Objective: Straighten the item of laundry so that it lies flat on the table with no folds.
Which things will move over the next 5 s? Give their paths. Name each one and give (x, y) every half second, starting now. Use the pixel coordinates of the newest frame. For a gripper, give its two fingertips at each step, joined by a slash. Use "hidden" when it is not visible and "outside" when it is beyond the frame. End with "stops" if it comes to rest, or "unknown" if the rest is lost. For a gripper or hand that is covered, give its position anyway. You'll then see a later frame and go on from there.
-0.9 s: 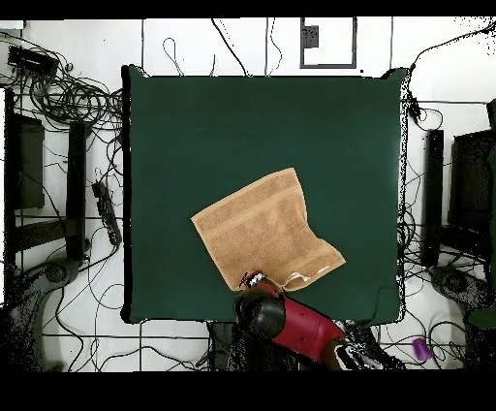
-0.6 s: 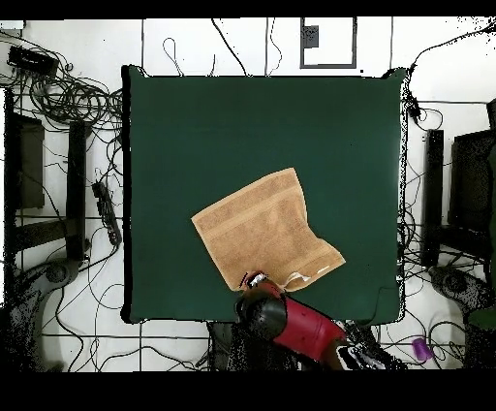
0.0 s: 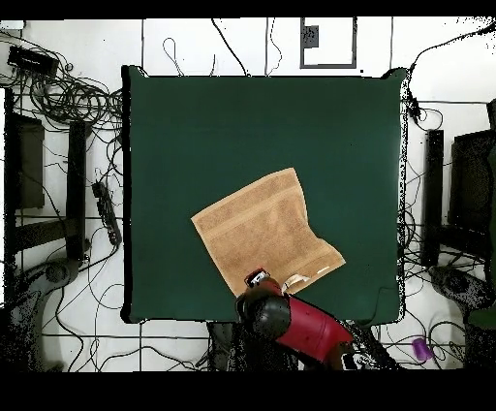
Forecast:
gripper: (261, 276)/(270, 289) (253, 282)/(263, 296) (264, 264)/(274, 278) (280, 245)/(289, 259) (288, 236)/(297, 249) (293, 228)/(302, 241) (304, 214)/(312, 227) (306, 206)/(314, 219) (298, 205)/(307, 217) (288, 201)/(297, 213) (283, 196)/(291, 207)

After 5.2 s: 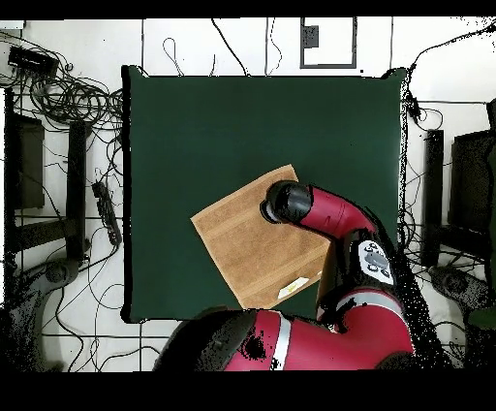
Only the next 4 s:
gripper: (282, 193)/(291, 204) (282, 192)/(291, 204) (282, 192)/(291, 204) (283, 192)/(291, 203) (283, 192)/(291, 203) (283, 191)/(291, 203) (283, 190)/(292, 201) (288, 176)/(297, 189) (289, 175)/(299, 190)

